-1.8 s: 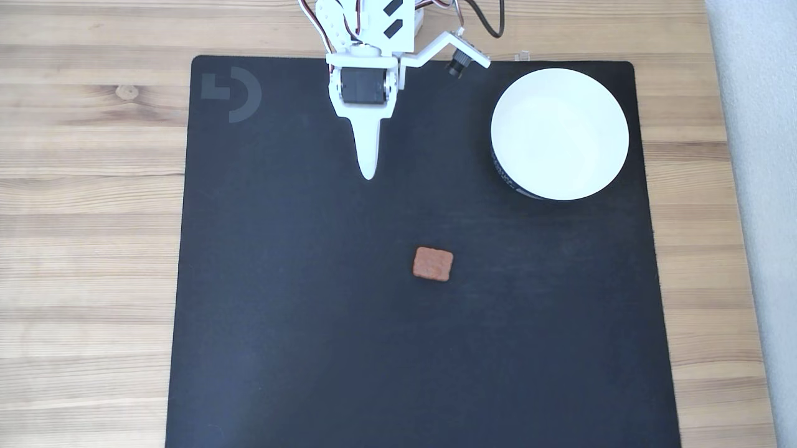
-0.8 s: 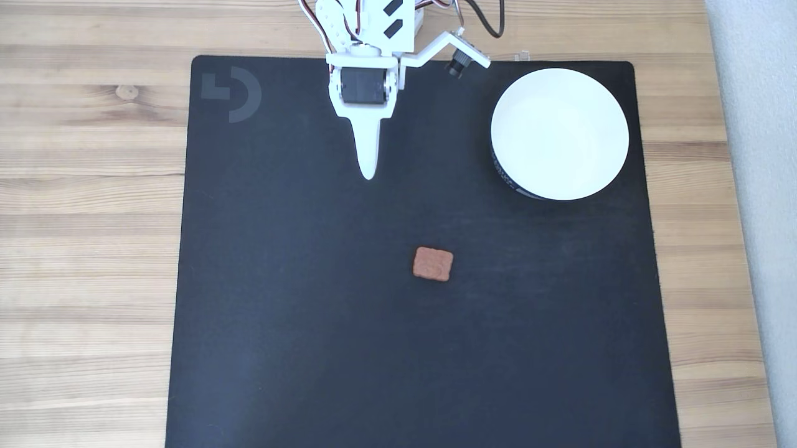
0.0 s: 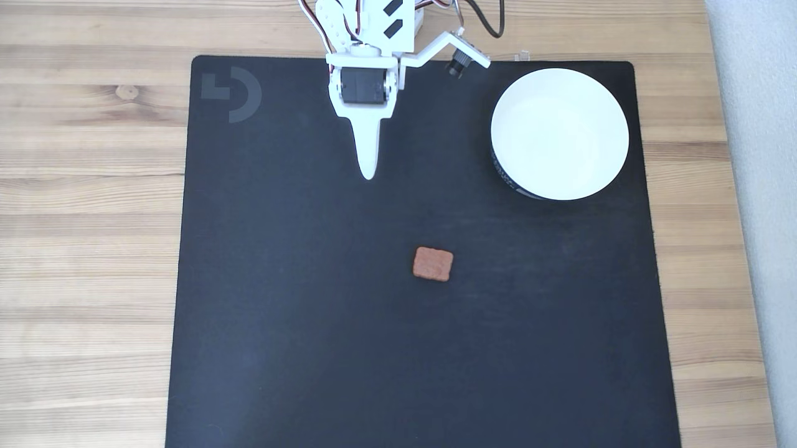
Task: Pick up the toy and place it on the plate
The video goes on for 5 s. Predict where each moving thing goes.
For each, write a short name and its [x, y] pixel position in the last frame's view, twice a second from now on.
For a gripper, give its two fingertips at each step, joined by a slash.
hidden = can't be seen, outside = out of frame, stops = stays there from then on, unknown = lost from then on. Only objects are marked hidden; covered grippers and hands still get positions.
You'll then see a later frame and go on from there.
gripper: [369, 177]/[369, 178] [369, 177]/[369, 178] [369, 177]/[369, 178] [369, 175]/[369, 176] [368, 161]/[368, 161] [372, 166]/[372, 167] [409, 206]/[409, 207] [417, 253]/[417, 254] [433, 266]/[433, 267] [430, 255]/[430, 255] [431, 259]/[436, 298]

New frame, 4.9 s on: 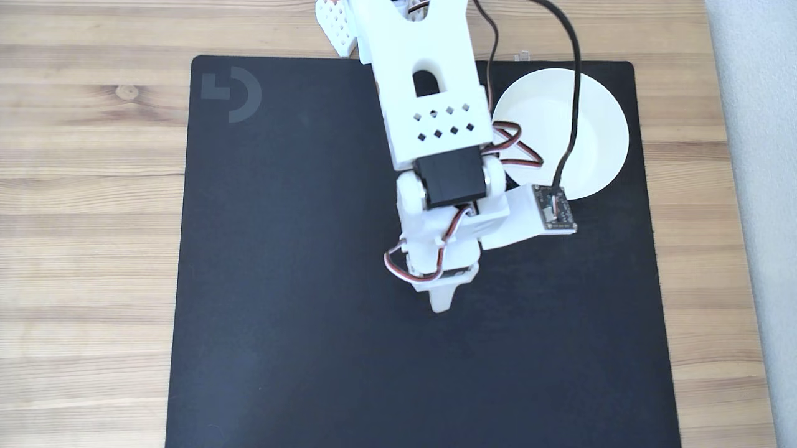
small brown toy block: hidden hidden hidden hidden [433, 264] [433, 264] hidden hidden hidden [482, 269] [517, 210]
gripper: [430, 257]/[435, 294] [432, 259]/[432, 298] [429, 249]/[412, 283] [440, 241]/[424, 275] [442, 238]/[428, 273] [442, 239]/[432, 275] [436, 246]/[426, 280] [433, 249]/[430, 260] [440, 265]/[436, 276] [487, 268]/[485, 281] [553, 193]/[555, 203]

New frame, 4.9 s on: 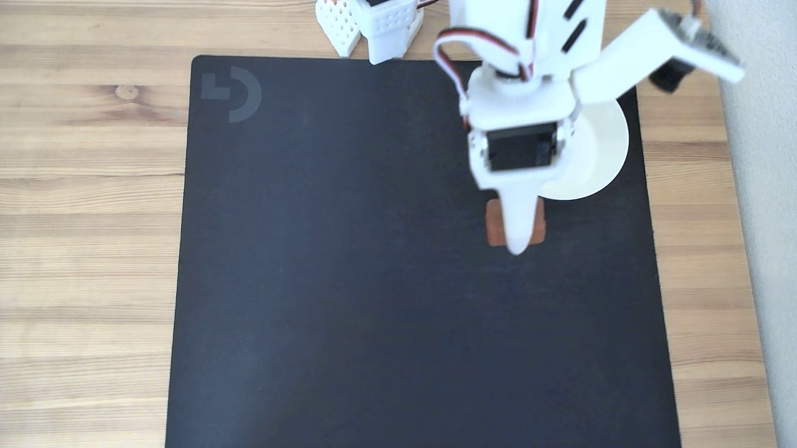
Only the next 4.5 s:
small brown toy block: [516, 221] [525, 163] [532, 120] [536, 135] [539, 151] [542, 163] stops
gripper: [528, 214]/[528, 225] [594, 127]/[599, 133] [533, 116]/[535, 122] [533, 117]/[539, 132] [520, 130]/[520, 132] [419, 195]/[419, 196] [383, 194]/[383, 194] [380, 177]/[380, 177] stops

